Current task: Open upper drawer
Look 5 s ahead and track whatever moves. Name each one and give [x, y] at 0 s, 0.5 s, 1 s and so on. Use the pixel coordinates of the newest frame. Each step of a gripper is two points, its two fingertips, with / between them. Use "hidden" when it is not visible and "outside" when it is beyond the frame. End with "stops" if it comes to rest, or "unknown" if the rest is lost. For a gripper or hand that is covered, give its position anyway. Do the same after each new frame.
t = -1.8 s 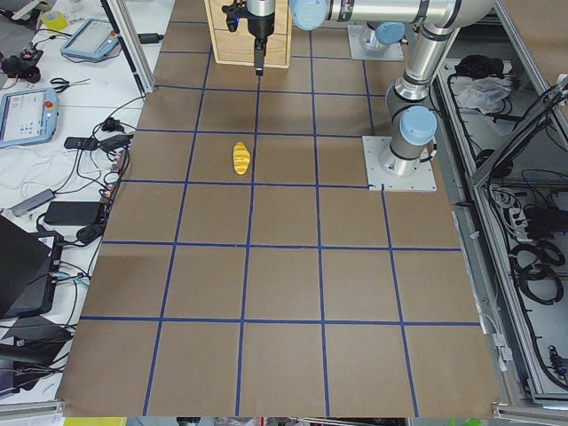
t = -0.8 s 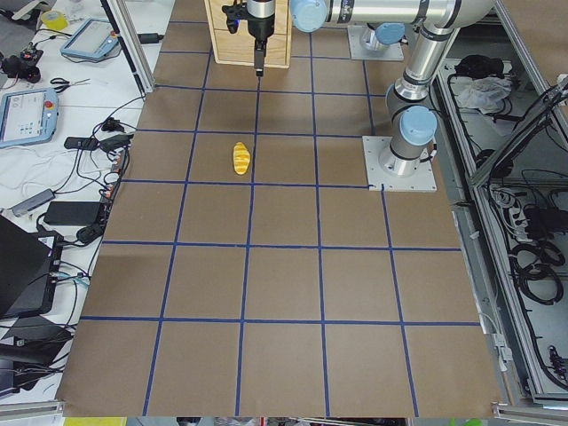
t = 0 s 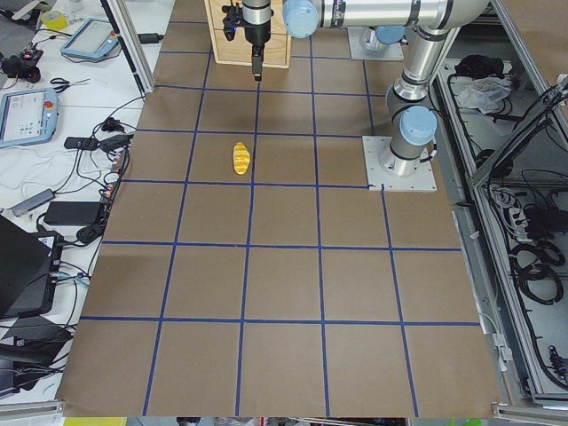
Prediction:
robot's left gripper: [263, 83]/[263, 64] [252, 72]/[252, 53] [238, 59]/[238, 38] [240, 46]/[239, 25] [243, 39]/[240, 18] [245, 34]/[241, 14] [249, 33]/[245, 13] [249, 35]/[246, 15] [249, 37]/[246, 18] [248, 39]/[244, 20] [245, 41]/[242, 22]

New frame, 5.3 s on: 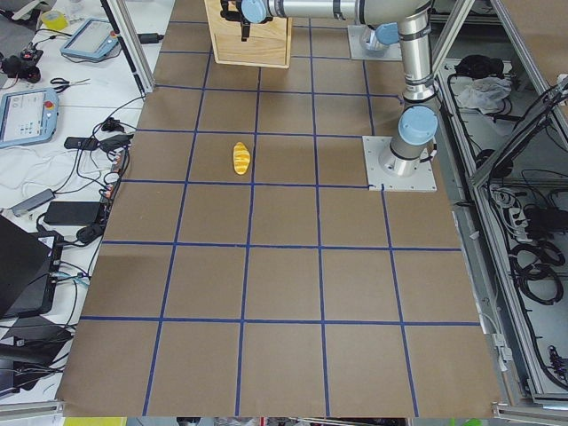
wooden upper drawer with black handle: [248, 12] [248, 14] [247, 17] [247, 19] [247, 22] [246, 26] [245, 28] [245, 30] stops
robot's left gripper: [245, 42]/[241, 24] [245, 43]/[242, 26] [246, 46]/[242, 29] [242, 50]/[237, 33] [240, 53]/[235, 36] [237, 57]/[232, 40] [237, 60]/[231, 43] [236, 62]/[230, 45] [235, 65]/[229, 48] [236, 64]/[230, 47] [236, 60]/[229, 43]

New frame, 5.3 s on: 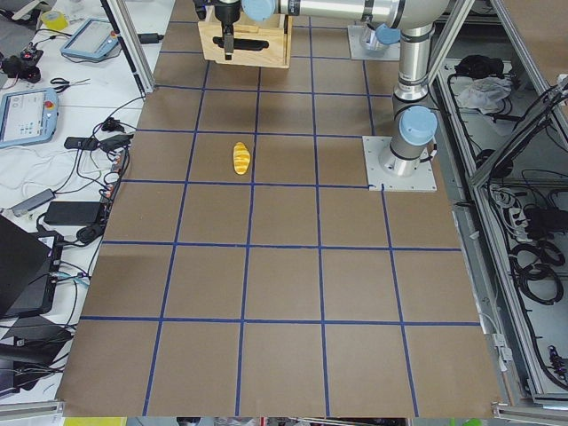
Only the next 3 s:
robot's left gripper: [232, 64]/[228, 46] [238, 72]/[236, 53] [245, 85]/[246, 66] [253, 86]/[254, 68] [257, 86]/[258, 68] [259, 84]/[259, 66] [261, 80]/[261, 61]

